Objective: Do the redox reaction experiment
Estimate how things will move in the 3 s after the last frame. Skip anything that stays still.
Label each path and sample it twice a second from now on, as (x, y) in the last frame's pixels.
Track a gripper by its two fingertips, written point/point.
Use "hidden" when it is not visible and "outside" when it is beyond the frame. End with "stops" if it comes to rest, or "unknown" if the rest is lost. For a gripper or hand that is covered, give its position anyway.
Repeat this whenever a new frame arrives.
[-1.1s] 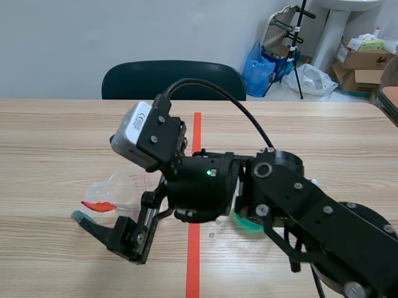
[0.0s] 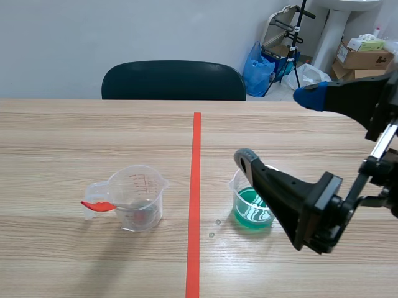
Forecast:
robot's right gripper: (249, 149)/(303, 93) (275, 155)/(331, 102) (281, 165)/(336, 114) (281, 165)/(336, 114) (281, 166)/(336, 115) (281, 168)/(336, 117) (282, 181)/(335, 130)

